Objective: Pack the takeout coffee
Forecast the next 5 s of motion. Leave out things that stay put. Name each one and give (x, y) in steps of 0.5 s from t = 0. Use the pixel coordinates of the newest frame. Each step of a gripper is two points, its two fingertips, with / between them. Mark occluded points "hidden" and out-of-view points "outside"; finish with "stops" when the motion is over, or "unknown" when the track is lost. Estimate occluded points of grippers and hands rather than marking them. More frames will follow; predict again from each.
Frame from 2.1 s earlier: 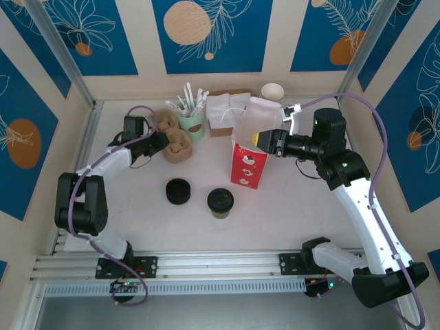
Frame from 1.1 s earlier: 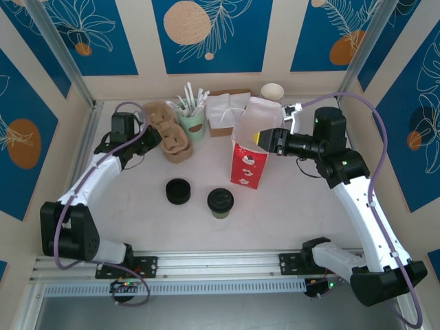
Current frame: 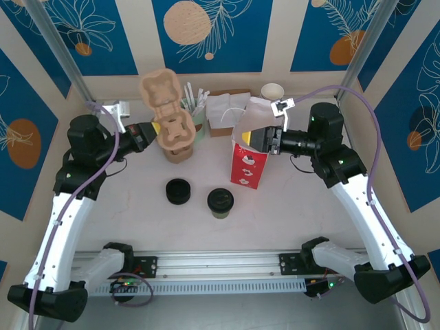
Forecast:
brown pulp cup carrier: (168, 110) (202, 111) (214, 113) (224, 115) (232, 120) (232, 132) (232, 139) (231, 143) (231, 144) (236, 139) (242, 129)
robot's left gripper: (158, 126)/(159, 126) (192, 127)/(193, 128) (203, 131)/(203, 131) (199, 126)/(207, 132) (192, 116)/(203, 133) (221, 122)/(227, 140) (229, 133)/(232, 150) (232, 137)/(235, 150) (233, 137)/(235, 151) (235, 138)/(237, 148) (242, 130)/(244, 139)
robot's right gripper: (243, 136)/(247, 134) (233, 142)/(236, 137) (234, 142)/(235, 140) (238, 141)/(239, 141) (249, 144)/(250, 144) (247, 153)/(247, 153) (247, 158)/(247, 158) (246, 161)/(246, 161) (246, 161)/(247, 161) (249, 159)/(250, 159) (273, 146)/(282, 147)

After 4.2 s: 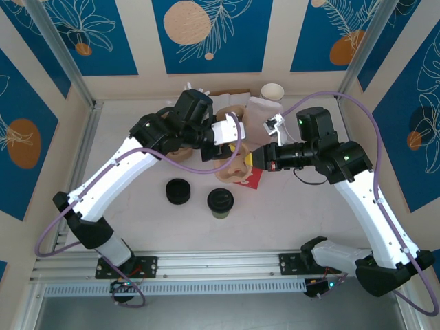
brown pulp cup carrier: (232, 144) (238, 135) (245, 125) (249, 118) (252, 117) (258, 120) (262, 128) (262, 138) (259, 146) (260, 151) (260, 152)
red paper bag: (254, 143) (254, 143) (254, 144) (254, 144) (255, 144) (261, 147) (267, 151) (269, 156) (262, 162) (267, 165) (266, 166)
robot's left gripper: (233, 138)/(235, 150) (237, 136)/(238, 146) (246, 123)/(248, 131) (245, 110)/(248, 119) (249, 109)/(252, 118) (256, 110)/(259, 118) (262, 120)/(265, 127) (262, 133)/(263, 140) (260, 142)/(261, 149) (260, 148)/(261, 154) (259, 153)/(260, 159)
robot's right gripper: (247, 160)/(247, 160) (254, 157)/(259, 157) (285, 136)/(294, 138) (278, 128)/(288, 131) (277, 129)/(280, 130) (281, 130)/(282, 130) (287, 138)/(287, 138) (285, 142)/(285, 142) (281, 144)/(281, 144) (280, 145)/(280, 145) (278, 150)/(278, 150)

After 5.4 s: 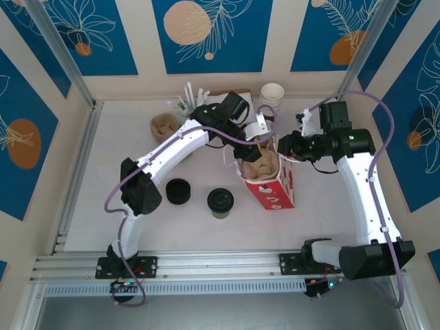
brown pulp cup carrier: (260, 152) (261, 151) (261, 151) (262, 151) (262, 151) (262, 153) (262, 154) (263, 155) (266, 157) (268, 159) (271, 164)
robot's left gripper: (260, 153)/(262, 159) (262, 150)/(264, 155) (262, 149)/(264, 154) (263, 148)/(265, 153) (264, 149)/(267, 154) (265, 151)/(268, 156) (263, 153)/(265, 159) (264, 154)/(266, 161) (265, 160)/(267, 167) (270, 166)/(272, 172) (272, 171)/(274, 178)
robot's right gripper: (277, 149)/(281, 150) (290, 146)/(298, 150) (284, 168)/(289, 172) (277, 172)/(282, 176) (280, 173)/(280, 173) (277, 172)/(277, 172) (277, 170)/(277, 170) (275, 171)/(275, 171) (279, 170)/(281, 175) (296, 165)/(304, 171) (295, 169)/(304, 175)

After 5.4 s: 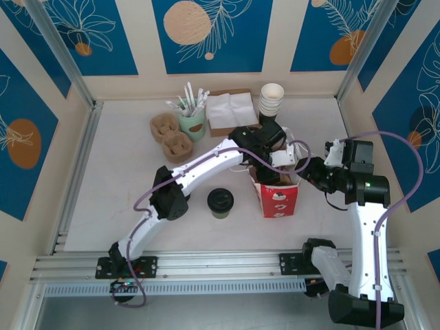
brown pulp cup carrier: (274, 167) (274, 169) (275, 171) (274, 174) (273, 179) (273, 179) (273, 179) (274, 171) (277, 156) (274, 151) (275, 162)
red paper bag: (276, 173) (276, 174) (277, 174) (278, 172) (280, 167) (280, 166) (279, 166) (279, 162) (279, 155) (277, 153) (275, 155)
robot's left gripper: (275, 174)/(276, 181) (275, 175)/(276, 183) (275, 167)/(278, 187) (281, 157)/(286, 180) (281, 137)/(289, 163) (252, 131)/(265, 157) (232, 155)/(245, 178) (229, 149)/(243, 172) (227, 148)/(242, 171) (226, 147)/(241, 170) (222, 147)/(239, 168)
robot's right gripper: (297, 167)/(305, 173) (300, 168)/(303, 170) (301, 168)/(302, 169) (301, 168)/(302, 168) (298, 162)/(305, 167) (309, 150)/(319, 157) (303, 136)/(314, 142) (300, 139)/(300, 139) (299, 130)/(299, 130) (297, 126)/(297, 126) (300, 127)/(301, 127)

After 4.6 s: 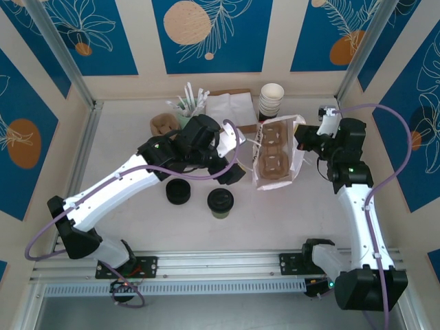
brown pulp cup carrier: (274, 150) (276, 165) (267, 177) (266, 176) stops
red paper bag: (277, 153) (274, 156) (270, 162) stops
robot's left gripper: (225, 147)/(241, 169) (221, 148)/(238, 169) (204, 160)/(225, 179) (202, 173)/(222, 190) (200, 172)/(220, 188) (202, 187)/(225, 199) (209, 192)/(231, 205) (212, 193)/(233, 205) stops
robot's right gripper: (297, 126)/(297, 126) (300, 131)/(300, 131) (294, 135)/(295, 135) (293, 131)/(302, 141) (300, 105)/(310, 112) (295, 108)/(305, 114) (294, 109)/(304, 114) (293, 113)/(304, 119) stops

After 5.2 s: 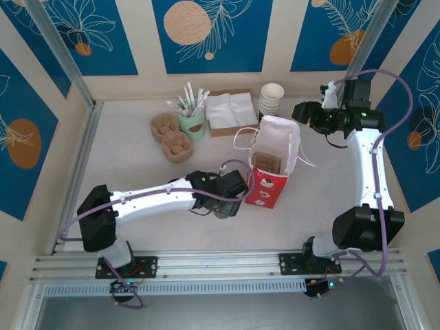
green coffee cup with black lid: (221, 203) (222, 202) (223, 202) (220, 193) (216, 182) (202, 162) (203, 164) (201, 166) (198, 167) (198, 160) (199, 149)
robot's left gripper: (212, 196)/(232, 205) (214, 195)/(234, 204) (215, 195)/(233, 203) (215, 194)/(232, 203) (206, 173)/(224, 181) (189, 152)/(208, 157) (195, 150)/(213, 157) (186, 156)/(205, 162) (182, 159)/(201, 166) (183, 147)/(203, 153) (183, 138)/(203, 145)
robot's right gripper: (293, 114)/(303, 119) (292, 115)/(302, 120) (292, 116)/(302, 122) (290, 116)/(300, 121) (278, 111)/(289, 111) (272, 117)/(283, 115) (273, 114)/(287, 112) (273, 120)/(288, 115) (276, 123)/(290, 117) (275, 125)/(283, 122) (267, 123)/(270, 121)

